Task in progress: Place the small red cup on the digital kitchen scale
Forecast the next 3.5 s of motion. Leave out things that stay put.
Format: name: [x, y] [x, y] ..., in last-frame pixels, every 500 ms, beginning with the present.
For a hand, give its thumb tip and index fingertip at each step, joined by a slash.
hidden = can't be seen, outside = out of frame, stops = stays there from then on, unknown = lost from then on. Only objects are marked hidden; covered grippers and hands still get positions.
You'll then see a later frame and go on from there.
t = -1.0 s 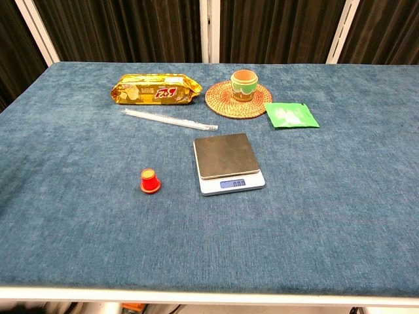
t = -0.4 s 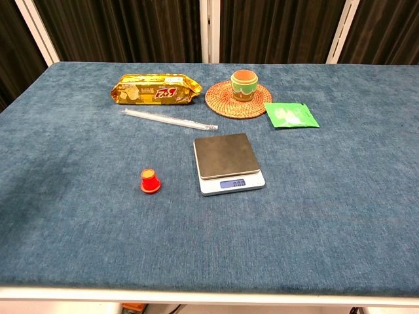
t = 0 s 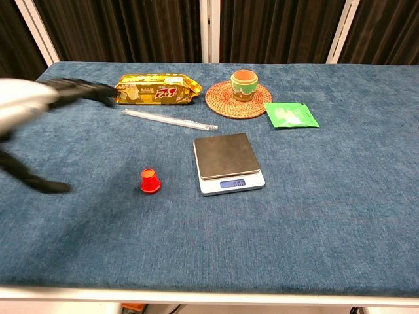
small red cup: [150, 181] [150, 181] [150, 181] [155, 176] [196, 147] [223, 147] stops
robot hand: [69, 188]/[118, 94] [128, 200]/[164, 144] [142, 198]/[162, 170] [157, 188]/[163, 170] [191, 160]/[203, 141] [217, 159]/[230, 141] [209, 156]/[236, 117] [192, 141]/[226, 88]

